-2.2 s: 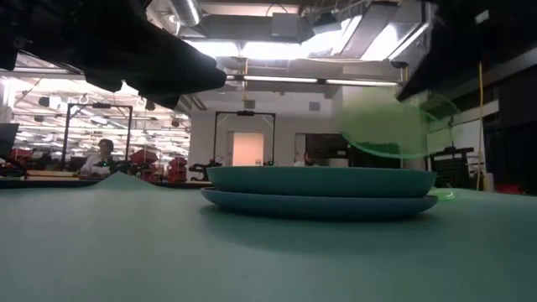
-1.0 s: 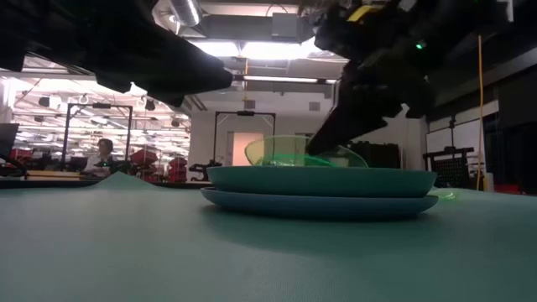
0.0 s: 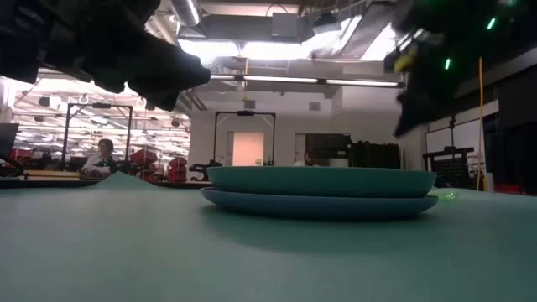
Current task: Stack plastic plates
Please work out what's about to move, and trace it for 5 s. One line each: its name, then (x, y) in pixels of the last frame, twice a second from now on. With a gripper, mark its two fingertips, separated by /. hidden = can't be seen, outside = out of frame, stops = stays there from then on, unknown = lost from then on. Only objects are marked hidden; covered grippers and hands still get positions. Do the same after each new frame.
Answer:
translucent green plate: (413, 192) (413, 192) (413, 192) (413, 192) hidden (358, 158) (329, 127) (314, 135) (312, 149) hidden hidden
robot's left gripper: (211, 76)/(202, 67) (212, 75)/(203, 66) (213, 76)/(205, 67) (217, 81)/(211, 73) (218, 81)/(212, 74) (218, 81)/(212, 74) (218, 82)/(212, 75) (218, 82)/(212, 74) (218, 78)/(211, 70) (218, 77)/(211, 69) (227, 92)/(223, 84)
robot's right gripper: (392, 129)/(397, 124) (390, 173)/(398, 170) (389, 188)/(397, 186) (395, 197)/(399, 195) (378, 180)/(378, 180) (360, 146)/(360, 146) (334, 91)/(334, 91) (331, 109)/(331, 109) (323, 133)/(323, 133) (324, 108)/(318, 112) (321, 100)/(324, 103)

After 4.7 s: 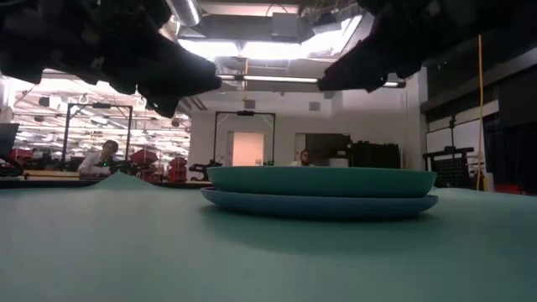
translucent blue plate: hidden hidden hidden hidden hidden hidden (303, 169) (302, 139) (305, 125) (303, 136) (301, 153)
robot's left gripper: (222, 82)/(217, 72) (227, 93)/(224, 84) (228, 94)/(225, 86) (226, 100)/(223, 93) (225, 105)/(222, 98) (225, 105)/(222, 99) (224, 104)/(221, 98) (225, 104)/(222, 98) (224, 103)/(220, 97) stops
robot's right gripper: (325, 76)/(318, 86) (320, 123)/(327, 124) (325, 162)/(336, 166) (314, 176)/(326, 181) (309, 188)/(317, 190) (314, 189)/(314, 189) (315, 155)/(315, 155) (323, 115)/(323, 115) (323, 110)/(323, 110) (321, 130)/(321, 130) (319, 156)/(319, 156)

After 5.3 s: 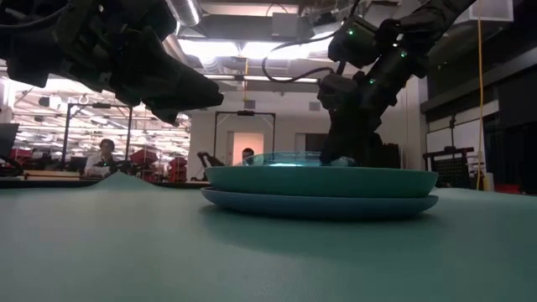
robot's left gripper: (224, 99)/(220, 92) (224, 99)/(220, 92) (225, 88)/(221, 81) (199, 33)/(196, 28) (164, 69)/(162, 67) (152, 78)/(150, 75) (142, 68)/(140, 66) (127, 63)/(124, 60) stops
robot's right gripper: (320, 156)/(321, 157) (339, 143)/(343, 154) (356, 117)/(357, 124) (372, 77)/(368, 87) (379, 69)/(374, 78) (406, 71)/(405, 72) (427, 69)/(427, 70) (431, 83)/(430, 84) (429, 78)/(429, 78) (436, 73)/(436, 74) (436, 74)/(436, 74)

